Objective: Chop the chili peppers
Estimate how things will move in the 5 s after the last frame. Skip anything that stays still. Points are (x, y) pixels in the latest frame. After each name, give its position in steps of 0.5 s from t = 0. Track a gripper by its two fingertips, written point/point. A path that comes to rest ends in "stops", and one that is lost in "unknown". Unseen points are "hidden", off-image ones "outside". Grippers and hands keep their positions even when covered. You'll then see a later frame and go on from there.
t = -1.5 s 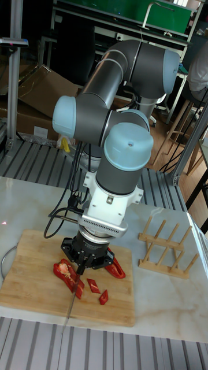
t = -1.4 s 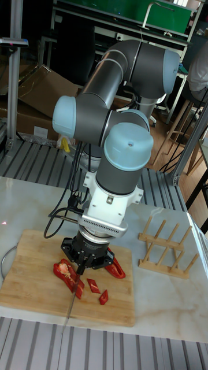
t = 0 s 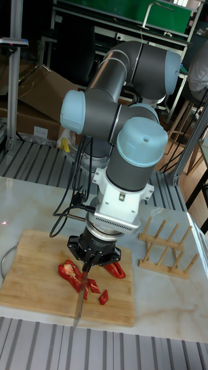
steel cleaver: (84, 283) (83, 285) (83, 288) (83, 289) (83, 290) (84, 290) (84, 290) (84, 288) (84, 286) (90, 286) (96, 288)
red pepper half with seed core: (72, 277) (71, 277) (70, 276) (69, 276) (69, 276) (69, 275) (69, 275) (68, 275) stops
wide red pepper slice: (84, 290) (84, 290) (84, 290) (84, 290) (84, 290) (85, 289) (85, 289) (86, 289) (86, 289) (91, 290) (96, 290)
narrow red pepper slice: (94, 286) (94, 286) (94, 286) (94, 286) (94, 286) (94, 286) (94, 286) (94, 286) (94, 286) (98, 287) (103, 288)
red pepper tip: (104, 297) (104, 297) (104, 297) (104, 297) (104, 297) (104, 297) (104, 297) (104, 297) (104, 297) (107, 299) (110, 300)
black robot gripper: (84, 271)/(87, 272) (84, 274)/(87, 274) (83, 276)/(86, 277) (83, 277)/(86, 278) (83, 277)/(86, 278) (83, 277)/(86, 278) (83, 277)/(86, 277) (83, 275)/(86, 275) (83, 273)/(86, 273) (89, 273)/(91, 274) (95, 275)/(98, 275)

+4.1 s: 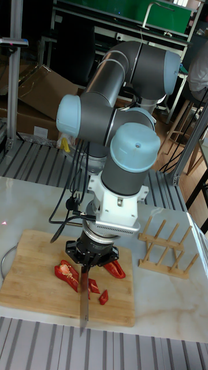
steel cleaver: (84, 285) (91, 286) (98, 288) (104, 288) (103, 286) (94, 281) (86, 276) (80, 273) (74, 269) stops
wide red pepper slice: (86, 289) (92, 290) (98, 290) (102, 291) (105, 292) stops
narrow red pepper slice: (94, 286) (99, 287) (104, 288) (110, 289) (112, 290) stops
red pepper tip: (104, 297) (107, 299) (111, 300) (116, 301) (119, 301) stops
black robot gripper: (84, 272)/(86, 273) (90, 273)/(93, 274) (96, 275)/(99, 275) (102, 275)/(105, 276) (101, 273)/(104, 273) (91, 268)/(94, 268) (83, 264)/(86, 264) (79, 261)/(82, 261) (75, 258)/(78, 259) stops

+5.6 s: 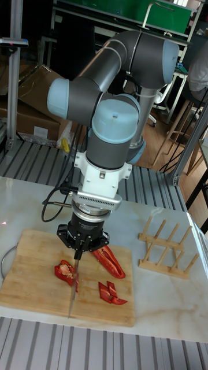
steel cleaver: (76, 270) (75, 269) (75, 269) (75, 269) (75, 268) (75, 268) (74, 269) (73, 270) (73, 271) stops
black robot gripper: (76, 259)/(79, 260) (75, 259)/(78, 259) (75, 258)/(78, 259) (75, 258)/(78, 259) (75, 258)/(78, 258) (75, 257)/(78, 258) (74, 259)/(77, 259) (74, 260)/(77, 261) (73, 261)/(76, 262) stops

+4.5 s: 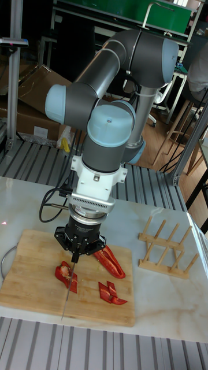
steel cleaver: (72, 272) (72, 273) (72, 273) (72, 273) (72, 274) (73, 271) (75, 267) (75, 263) (75, 261) (76, 262) (77, 263)
red pepper half with seed core: (67, 276) (67, 276) (67, 276) (67, 276) (66, 275) (68, 272) (69, 269) (69, 264) (70, 263) (70, 264) (71, 265)
angled red pepper slice: (73, 283) (74, 283) (74, 283) (74, 282) (73, 282) (75, 279) (76, 275) (77, 270) (78, 268) (79, 269) (80, 270)
black robot gripper: (73, 262)/(76, 263) (73, 262)/(76, 263) (72, 263)/(75, 263) (72, 263)/(75, 263) (72, 263)/(75, 264) (73, 260)/(76, 261) (75, 257)/(78, 257) (75, 252)/(77, 253) (75, 251)/(78, 251) (75, 251)/(78, 252) (76, 252)/(79, 253)

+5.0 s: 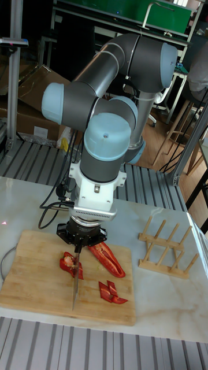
steel cleaver: (77, 263) (77, 265) (77, 267) (76, 265) (76, 264) (76, 261) (77, 259) (77, 257) (78, 258) (79, 262) (80, 266)
red pepper half with seed core: (71, 265) (70, 267) (69, 269) (69, 267) (69, 266) (69, 263) (69, 261) (69, 259) stops
angled red pepper slice: (80, 270) (79, 273) (79, 275) (78, 272) (78, 270) (78, 268) (79, 266) (79, 265) (81, 264) (82, 264) (83, 264)
black robot gripper: (76, 252)/(79, 253) (76, 254)/(79, 255) (76, 256)/(79, 256) (75, 254)/(78, 254) (75, 252)/(78, 253) (75, 250)/(78, 251) (76, 248)/(78, 248) (76, 246)/(79, 247) (77, 247)/(80, 247) (78, 251)/(81, 251) (79, 254)/(82, 255)

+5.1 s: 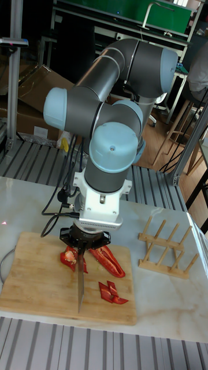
steel cleaver: (81, 266) (86, 269) (93, 274) (102, 281) (109, 287) (99, 284) (91, 282) (95, 279) (96, 269) (95, 259) (91, 248)
narrow red pepper slice: (112, 288) (112, 288) (114, 289) (116, 289) (119, 290) stops
angled red pepper slice: (83, 264) (88, 267) (95, 270) (103, 274) (109, 276) (109, 276) (109, 276) (109, 276) hidden hidden (109, 276)
black robot gripper: (80, 255)/(83, 255) (85, 258)/(88, 258) (92, 262)/(95, 263) (101, 269)/(104, 270) (108, 274)/(111, 275) (96, 271)/(99, 271) (87, 268)/(90, 268) (87, 266)/(90, 265) (86, 256)/(89, 255) (84, 247)/(87, 246) (80, 237)/(83, 236)

